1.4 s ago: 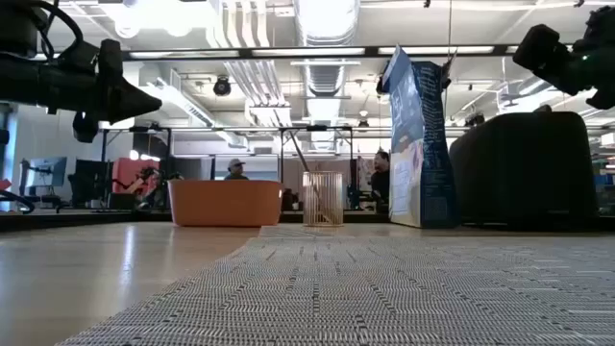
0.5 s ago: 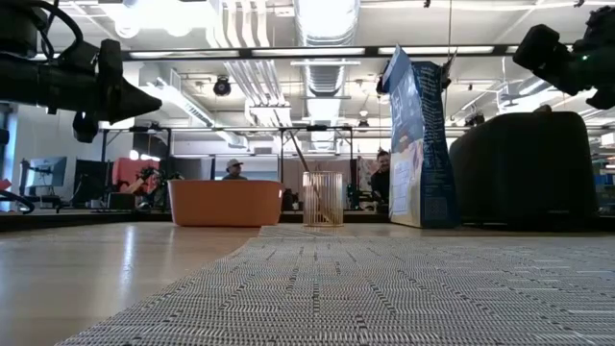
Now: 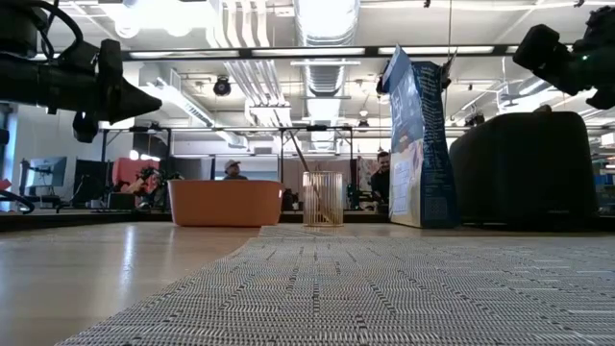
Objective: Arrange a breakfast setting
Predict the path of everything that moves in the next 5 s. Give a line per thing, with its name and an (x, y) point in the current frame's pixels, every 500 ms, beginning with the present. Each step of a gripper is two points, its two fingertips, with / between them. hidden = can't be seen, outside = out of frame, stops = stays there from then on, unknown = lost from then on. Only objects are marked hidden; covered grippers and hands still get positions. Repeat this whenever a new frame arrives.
robot's left gripper: (157, 105)/(158, 104) (157, 105)/(158, 104) (157, 105)/(158, 104) (157, 105)/(158, 104) (157, 105)/(158, 104) (157, 106)/(158, 104) (157, 105)/(158, 104) (157, 102)/(158, 100) (156, 105)/(157, 103) (155, 113)/(157, 111) (171, 105)/(172, 103)

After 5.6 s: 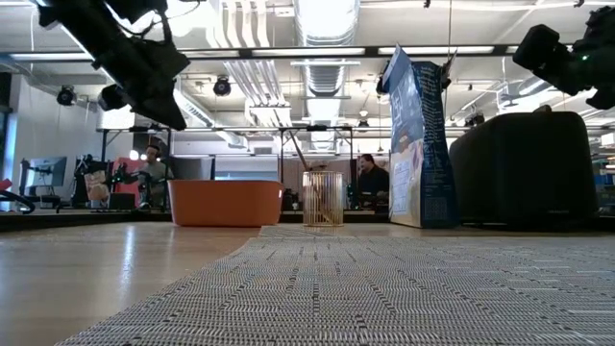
robot's left gripper: (180, 128)/(182, 128) (181, 154)/(182, 154) (168, 171)/(170, 171) (180, 151)/(180, 151) (187, 152)/(187, 152) (195, 161)/(194, 163) (217, 167)/(215, 171) (221, 179)/(218, 182) (220, 175)/(218, 178) (219, 184)/(217, 188) (220, 188)/(220, 190)

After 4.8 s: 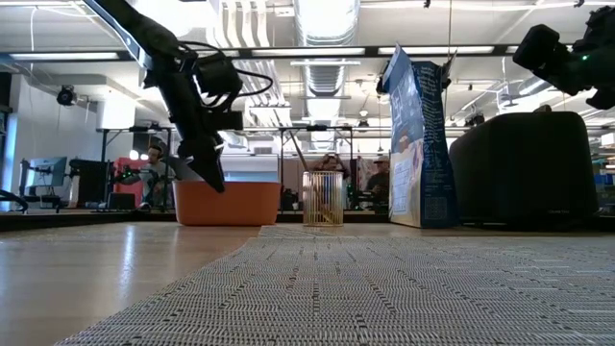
orange plastic basket: (228, 203) (228, 203) (221, 202) (223, 197) (260, 173) (298, 148) (381, 130) (493, 117) (541, 128) (546, 155) (551, 182)
robot's left gripper: (221, 187)/(220, 190) (218, 189)/(218, 189) (213, 192)/(213, 192) (212, 178)/(212, 178) (229, 133)/(229, 133) (267, 111)/(267, 111) (352, 91)/(352, 91) (463, 56)/(463, 56) (517, 68)/(517, 68) (539, 104)/(541, 103) (445, 61)/(443, 45)

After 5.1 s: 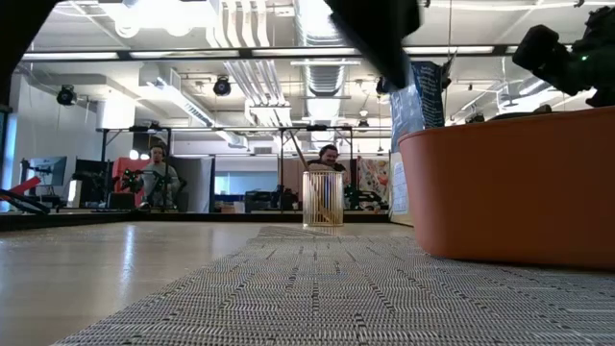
orange plastic basket: (553, 187) (553, 187) (553, 187) (529, 187) (468, 189) (415, 190) (381, 191) stops
grey woven placemat: (404, 277) (404, 277) (403, 277) (386, 277) (351, 276) (334, 274) (326, 273) stops
robot's left gripper: (386, 75)/(381, 63) (317, 191)/(317, 191) (335, 251)/(335, 251) (278, 273)/(278, 273) (209, 266)/(209, 266) (185, 257)/(185, 257) (158, 238)/(158, 238) (153, 240)/(153, 240) (166, 235)/(166, 235) (170, 233)/(170, 233) (176, 232)/(175, 232)
robot's right gripper: (522, 77)/(530, 80) (522, 77)/(530, 80) (522, 77)/(530, 80) (522, 77)/(530, 80) (522, 77)/(530, 80) (522, 77)/(530, 80) (522, 77)/(529, 80) (497, 74)/(501, 80) (495, 73)/(498, 80) (485, 63)/(488, 70) (488, 76)/(492, 83)

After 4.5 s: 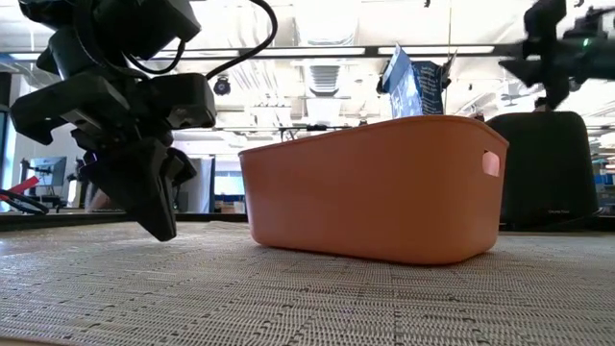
orange plastic basket: (376, 191) (376, 191) (376, 191) (376, 191) (376, 191) (376, 191) (376, 191) (376, 191) (369, 186) (357, 187) (343, 195)
grey woven placemat: (324, 273) (324, 273) (324, 273) (324, 273) (324, 273) (324, 273) (324, 273) (324, 273) (324, 270) (322, 266) (318, 258)
robot's left gripper: (170, 233)/(170, 233) (176, 232)/(175, 232) (197, 229)/(197, 229) (209, 227)/(209, 227) (219, 223)/(219, 223) (223, 220)/(223, 220) (213, 221)/(213, 221) (211, 236)/(211, 236) (206, 250)/(206, 250) (195, 256)/(195, 256) (199, 248)/(199, 248)
robot's right gripper: (485, 63)/(488, 70) (488, 76)/(492, 83) (475, 71)/(478, 79) (485, 85)/(486, 93) (527, 98)/(526, 107) (606, 160)/(602, 166) outside outside outside/(613, 243) (562, 240)/(560, 237) (535, 236)/(534, 233)

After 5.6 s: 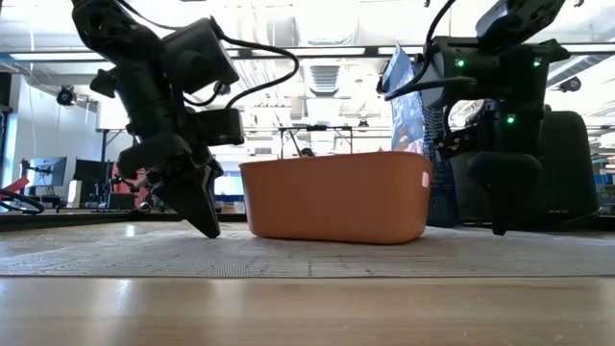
orange plastic basket: (336, 198) (335, 198) (325, 198) (324, 198) (324, 198) (340, 198) (360, 198) (397, 193) (496, 166) hidden hidden
robot's left gripper: (207, 245)/(206, 245) (205, 245)/(205, 245) (210, 226)/(210, 226) (216, 152)/(216, 152) (198, 142)/(197, 142) (195, 143)/(195, 143) (182, 159)/(182, 159) (180, 162)/(180, 162) (182, 163)/(182, 163) stops
robot's right gripper: (511, 230)/(512, 227) (516, 231)/(518, 227) (517, 206)/(519, 204) (456, 127)/(456, 133) (429, 120)/(420, 123) (413, 162)/(397, 159) (410, 181)/(397, 179) (409, 169)/(409, 169) (483, 100)/(483, 100) outside outside

